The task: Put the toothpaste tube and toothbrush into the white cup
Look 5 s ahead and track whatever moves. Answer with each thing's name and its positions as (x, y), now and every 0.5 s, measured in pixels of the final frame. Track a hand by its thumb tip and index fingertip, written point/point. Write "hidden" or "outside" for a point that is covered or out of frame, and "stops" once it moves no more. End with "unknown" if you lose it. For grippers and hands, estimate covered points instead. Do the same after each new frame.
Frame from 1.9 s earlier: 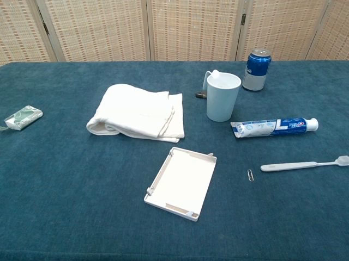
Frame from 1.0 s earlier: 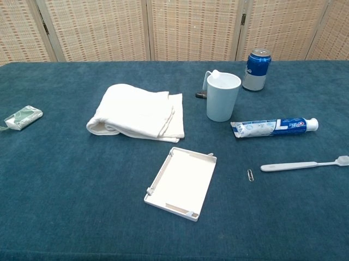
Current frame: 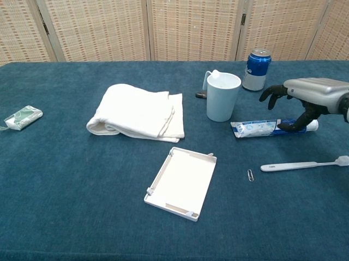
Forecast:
blue and white toothpaste tube: (274, 128) (273, 128) (272, 128) (275, 126) (280, 100) (257, 56) (220, 33) (221, 30) (218, 49) (218, 68) (215, 73)
five-fingered robot hand: (279, 126)/(270, 108) (268, 134)/(260, 116) (260, 138)/(254, 121) (260, 130)/(258, 116) (269, 97)/(269, 84) (252, 43)/(256, 32) (217, 12)/(223, 7) (219, 10)/(225, 5) (215, 31)/(222, 23) (215, 57)/(222, 47) (213, 66)/(220, 55)

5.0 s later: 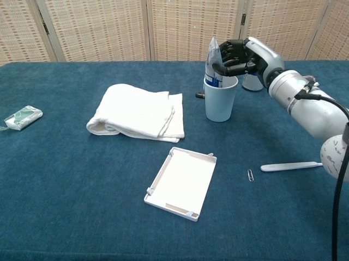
five-fingered robot hand: (213, 66)/(220, 55) (223, 64)/(224, 48) (254, 38)/(256, 4) (306, 67)/(302, 64) (296, 127)/(288, 122) (289, 167)/(275, 158) (285, 169)/(269, 159) (282, 171)/(267, 165) (309, 183)/(292, 176) (341, 171)/(315, 157) (346, 176)/(320, 163)

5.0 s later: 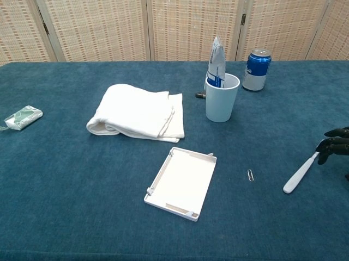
white toothbrush: (308, 165) (292, 162) (267, 159) (269, 158) (280, 157) (280, 157) (273, 157) (265, 160) (258, 163) (256, 164) (257, 158)
five-fingered robot hand: (346, 176)/(320, 163) (322, 171)/(299, 159) (287, 163)/(266, 152) (289, 174)/(265, 163) (307, 171)/(283, 160) (309, 158)/(288, 147) (293, 156)/(273, 146) (278, 161)/(259, 149) (275, 173)/(252, 150) (274, 180)/(251, 149) (282, 166)/(263, 135)

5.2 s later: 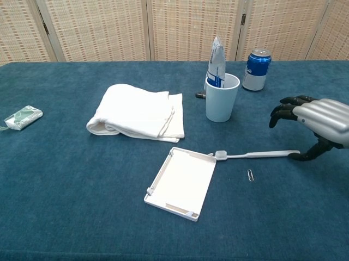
white toothbrush: (257, 155) (257, 155) (257, 155) (257, 155) (258, 155) (261, 150) (274, 118) (266, 65) (242, 40) (228, 46) (225, 62)
five-fingered robot hand: (289, 156)/(272, 127) (275, 152)/(258, 131) (260, 159)/(247, 144) (255, 160)/(248, 151) (255, 160)/(250, 153) (257, 154)/(253, 148) (270, 123)/(266, 117) (268, 71)/(264, 64) (241, 41)/(240, 35) (227, 44)/(227, 37) (226, 50)/(226, 41)

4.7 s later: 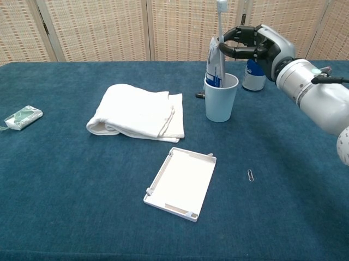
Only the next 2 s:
white toothbrush: (222, 51) (227, 69) (232, 79) stops
five-fingered robot hand: (221, 46)/(221, 39) (229, 52)/(228, 42) (246, 54)/(242, 42) outside outside

